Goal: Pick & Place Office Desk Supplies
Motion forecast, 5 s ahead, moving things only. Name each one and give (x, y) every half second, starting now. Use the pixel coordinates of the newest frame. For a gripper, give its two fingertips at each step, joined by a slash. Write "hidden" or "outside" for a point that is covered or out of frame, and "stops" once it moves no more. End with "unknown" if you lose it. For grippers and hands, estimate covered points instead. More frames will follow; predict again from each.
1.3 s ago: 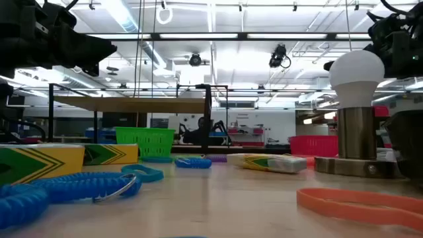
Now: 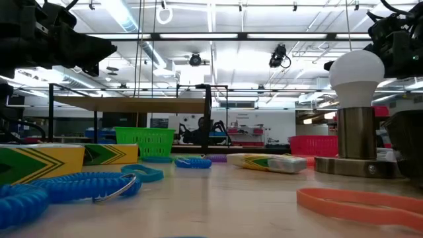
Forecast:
robot's left gripper: (115, 48)/(110, 44) (115, 48)/(110, 44) (115, 48)/(110, 44) (115, 48)/(110, 44) (115, 48)/(110, 44) (115, 48)/(110, 44) (115, 48)/(110, 44) (116, 49)/(111, 44) (116, 50)/(112, 44) (118, 59)/(114, 52) (121, 76)/(118, 71)
robot's right gripper: (323, 68)/(323, 68) (323, 68)/(323, 68) (323, 68)/(323, 68) (323, 68)/(323, 68) (323, 64)/(323, 64) (324, 50)/(323, 50) (323, 60)/(323, 61) (326, 67)/(323, 73) (310, 44)/(302, 53) (321, 69)/(308, 73) outside

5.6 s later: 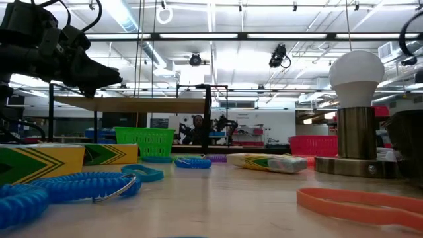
brass lamp with white bulb: (358, 115) (356, 115) (346, 115) (340, 115) stops
red rubber band: hidden hidden hidden hidden hidden (373, 74) (360, 89) (339, 109) (312, 130) hidden hidden
robot's right gripper: outside outside outside outside outside (390, 76)/(390, 76) (332, 88)/(332, 88) (315, 120)/(315, 120) (309, 132)/(310, 132) (298, 132)/(302, 126) (281, 108)/(283, 105)

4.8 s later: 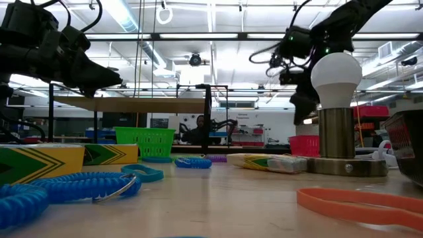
teal rubber band: hidden hidden hidden hidden hidden hidden hidden hidden (408, 89) (336, 83) (310, 97)
robot's right gripper: (293, 124)/(297, 119) (269, 73)/(268, 76) (337, 37)/(324, 50) outside outside outside outside outside (401, 84)/(401, 84) (324, 69)/(324, 69) (309, 87)/(309, 87)

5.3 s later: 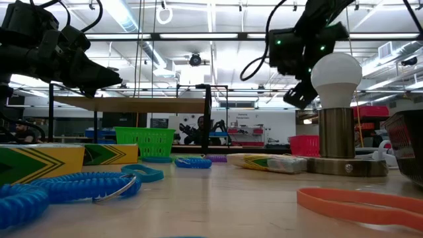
teal rubber band: (309, 114) (303, 122) (302, 125) (303, 130) hidden hidden hidden hidden hidden hidden hidden
robot's left gripper: (121, 81)/(118, 78) (121, 82)/(118, 78) (121, 82)/(118, 78) (121, 82)/(118, 78) (120, 83)/(118, 79) (120, 83)/(117, 79) (120, 86)/(118, 82) (121, 93)/(118, 89) stops
robot's right gripper: (307, 105)/(307, 105) (302, 116)/(305, 112) (302, 115)/(309, 107) (309, 128)/(315, 121) (320, 133)/(323, 127) (311, 134)/(315, 129) (262, 112)/(265, 111) (288, 81)/(274, 86) outside outside/(420, 23) outside

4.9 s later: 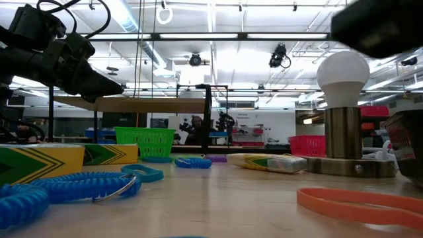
blue rubber band: hidden hidden hidden hidden hidden hidden hidden (224, 11) (243, 44) (266, 85) (290, 126)
robot's right gripper: outside outside outside outside outside outside outside outside (276, 65)/(276, 65) (303, 113)/(303, 113) (297, 132)/(298, 132)

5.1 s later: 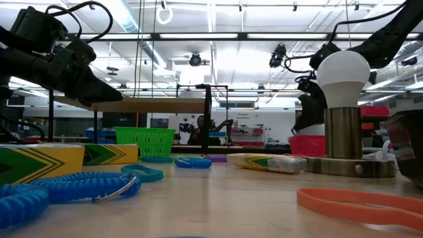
orange rubber band: (365, 208) (365, 208) (365, 208) (365, 208) (365, 208) (365, 208) (365, 208) (365, 208) (367, 209) (371, 211) (374, 214)
robot's right gripper: (294, 129)/(295, 130) (294, 128)/(300, 128) (269, 82)/(270, 85) (260, 40)/(255, 47) (304, 52)/(281, 68) (347, 88)/(302, 109) (369, 168)/(326, 168) (374, 192)/(338, 187) (365, 200)/(344, 195) (323, 149)/(322, 149) outside/(422, 102)

